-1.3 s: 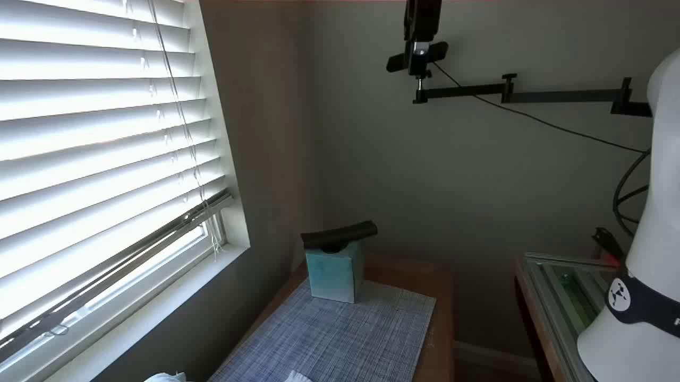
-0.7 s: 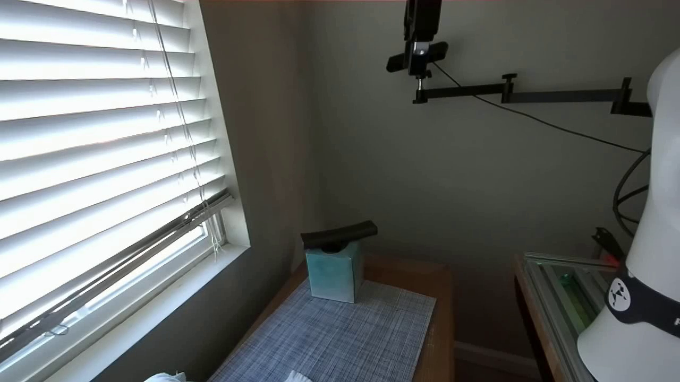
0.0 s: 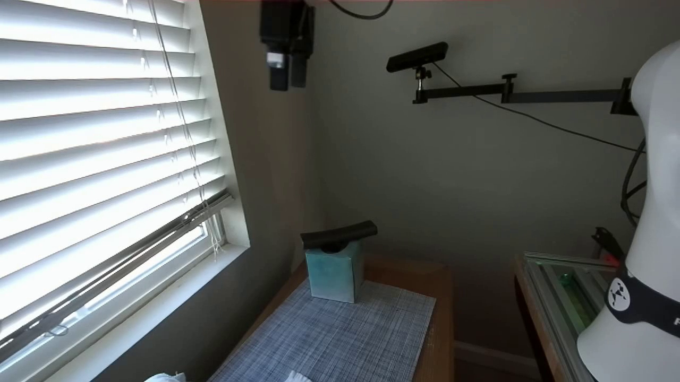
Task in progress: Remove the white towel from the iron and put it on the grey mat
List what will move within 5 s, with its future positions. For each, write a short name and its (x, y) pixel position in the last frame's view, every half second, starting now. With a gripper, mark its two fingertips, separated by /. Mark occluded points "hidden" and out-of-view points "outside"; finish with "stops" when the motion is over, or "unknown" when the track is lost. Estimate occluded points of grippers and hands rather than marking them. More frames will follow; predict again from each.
white towel: (170, 379) (170, 379) (170, 379) (170, 379) (170, 379) (170, 379) (170, 379) (170, 379) hidden (207, 377) (272, 348)
gripper: (299, 86)/(282, 89) (277, 163)/(248, 184) (265, 185)/(230, 206) (229, 303)/(182, 349) (222, 341)/outside (233, 351)/outside (223, 368)/outside outside outside (204, 377)/outside (277, 303)/(274, 307)

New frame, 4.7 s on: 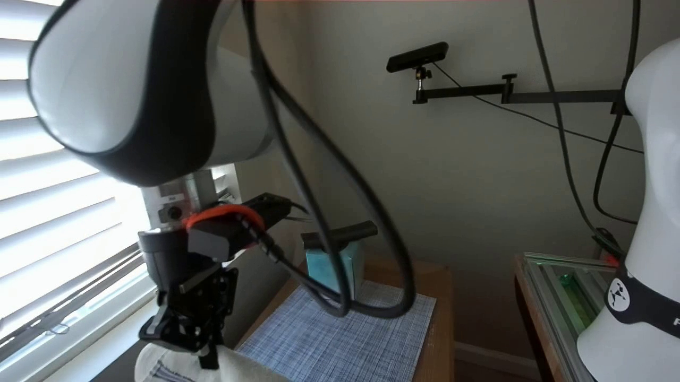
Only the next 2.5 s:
white towel: (207, 377) (305, 333) (324, 329) (338, 328) (334, 333) (282, 353)
gripper: (217, 358)/(212, 364) (307, 282)/(303, 286) (357, 249)/(355, 253) (360, 273)/(358, 277) (306, 296)/(303, 299) (260, 336)/(243, 351)

